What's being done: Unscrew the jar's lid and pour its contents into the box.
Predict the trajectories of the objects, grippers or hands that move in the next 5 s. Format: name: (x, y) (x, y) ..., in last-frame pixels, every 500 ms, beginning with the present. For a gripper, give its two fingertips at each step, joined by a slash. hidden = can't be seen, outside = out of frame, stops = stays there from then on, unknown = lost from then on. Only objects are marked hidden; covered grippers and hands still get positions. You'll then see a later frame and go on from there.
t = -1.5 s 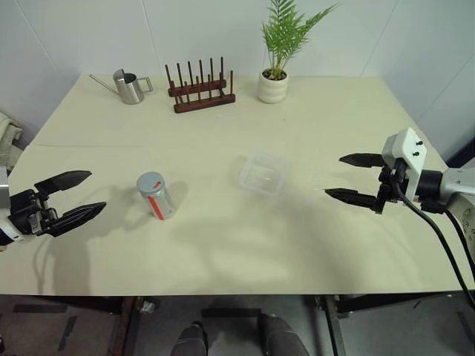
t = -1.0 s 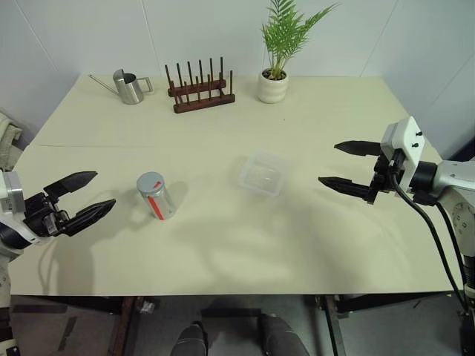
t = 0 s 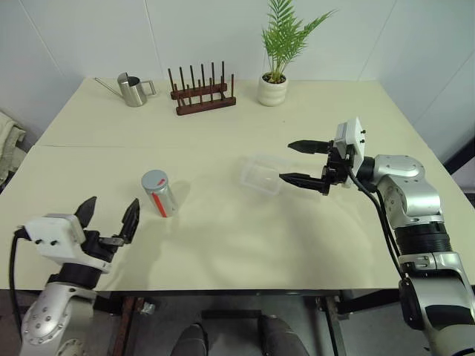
silver jar with red stripe: (161, 196) (161, 196) (161, 196) (164, 193) (170, 189) (175, 184) (207, 181) (228, 186) (229, 188) (230, 191) (232, 195)
gray lid with red arrow: (154, 180) (154, 180) (154, 180) (158, 177) (164, 172) (170, 167) (201, 161) (227, 165) (228, 168) (229, 170) (230, 173)
left gripper: (96, 196)/(137, 198) (117, 198)/(155, 200) (138, 200)/(172, 201) (149, 193)/(180, 196) (156, 185)/(183, 188) (163, 177)/(185, 180) (197, 168)/(216, 181) (224, 174)/(233, 190) (225, 176)/(234, 192) (227, 177)/(234, 196) (229, 179)/(234, 200)
right gripper: (287, 145)/(278, 175) (286, 144)/(276, 174) (285, 143)/(274, 174) (283, 141)/(272, 171) (282, 138)/(268, 169) (281, 136)/(265, 166) (263, 118)/(236, 145) (237, 136)/(206, 160) (236, 143)/(206, 169) (231, 148)/(208, 175) (226, 153)/(211, 182)

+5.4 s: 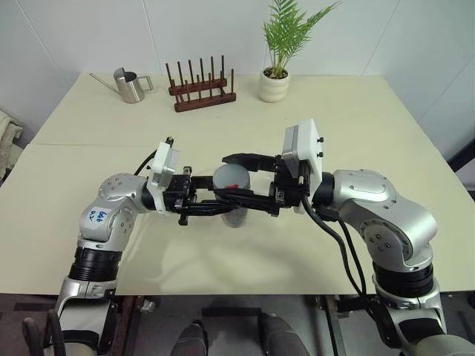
silver jar with red stripe: (233, 200) (231, 204) (231, 205) (231, 204) (228, 201) (226, 198) (223, 197) (223, 196) (225, 197) stops
gray lid with red arrow: (231, 178) (230, 184) (231, 187) (231, 187) (228, 183) (225, 178) (223, 177) (222, 174) (224, 175) (226, 177) (228, 179)
left gripper: (231, 183)/(235, 207) (231, 187)/(231, 212) (232, 190)/(230, 214) (232, 189)/(231, 213) (230, 186)/(231, 208) (227, 182)/(231, 204) (225, 181)/(230, 202) (224, 180)/(228, 200) (226, 181)/(229, 202) (228, 182)/(232, 204) (229, 183)/(233, 205)
right gripper: (221, 159)/(213, 191) (213, 164)/(202, 201) (207, 163)/(195, 205) (211, 159)/(198, 202) (224, 156)/(209, 198) (236, 154)/(220, 194) (262, 144)/(243, 181) (252, 135)/(231, 171) (214, 148)/(193, 183) (216, 149)/(196, 184) (220, 152)/(201, 185)

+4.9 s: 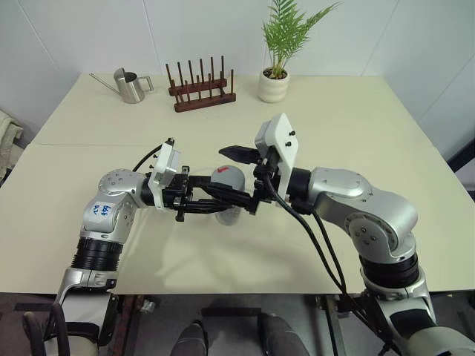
right gripper: (218, 151)/(199, 185) (226, 154)/(207, 188) (233, 157)/(215, 191) (237, 159)/(220, 194) (243, 158)/(225, 193) (248, 156)/(229, 192) (242, 156)/(224, 191) (236, 155)/(218, 190) (233, 156)/(217, 189) (233, 159)/(218, 188) (232, 161)/(218, 187)

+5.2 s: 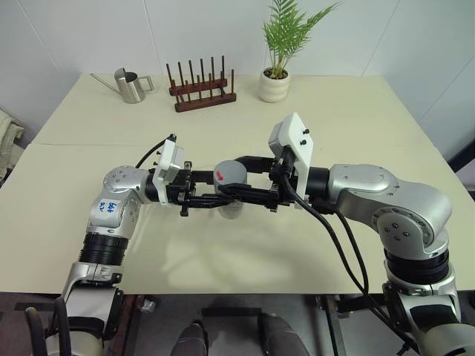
silver jar with red stripe: (230, 194) (230, 193) (229, 190) (228, 191) (227, 190) (230, 202) (226, 207) (207, 172) (205, 137) (214, 130) (239, 129)
gray lid with red arrow: (230, 174) (229, 173) (228, 168) (227, 171) (226, 167) (239, 134) (280, 108) (329, 161) (341, 195) (343, 200) (347, 203)
left gripper: (232, 178)/(237, 200) (232, 177)/(236, 198) (230, 174)/(235, 195) (229, 177)/(234, 197) (228, 174)/(233, 195) (232, 188)/(235, 208) (229, 194)/(231, 215) (209, 160)/(212, 179) (205, 126)/(212, 143) (216, 118)/(224, 136) (241, 120)/(247, 136)
right gripper: (232, 161)/(218, 187) (231, 159)/(217, 185) (229, 155)/(216, 182) (227, 156)/(216, 184) (225, 153)/(215, 182) (240, 119)/(226, 148) (283, 94)/(264, 119) (330, 153)/(316, 165) (345, 187)/(330, 196) (354, 179)/(327, 191) (351, 184)/(324, 201)

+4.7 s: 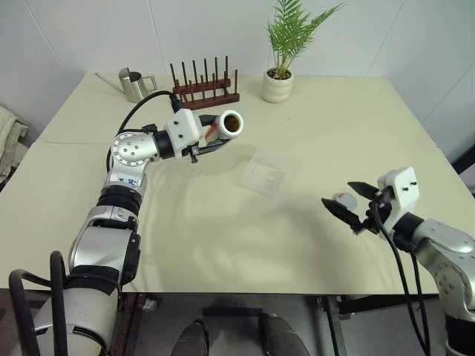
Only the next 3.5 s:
silver jar with red stripe: (223, 131) (249, 127) (275, 124) (271, 122) (233, 125) (213, 143) (205, 155) (197, 157)
gray lid with red arrow: (344, 201) (349, 204) (354, 207) (356, 207) (354, 207) (353, 205) (352, 204) (348, 202)
left gripper: (225, 119)/(232, 138) (251, 121)/(258, 135) (277, 124)/(284, 131) (272, 122)/(279, 129) (229, 117)/(239, 131) (206, 135)/(221, 144) (198, 142)/(221, 156) (185, 151)/(207, 168)
right gripper: (347, 182)/(321, 198) (355, 186)/(326, 202) (363, 189)/(332, 207) (365, 183)/(334, 203) (364, 168)/(337, 192) (345, 176)/(326, 203) (342, 179)/(326, 206) (342, 179)/(327, 205)

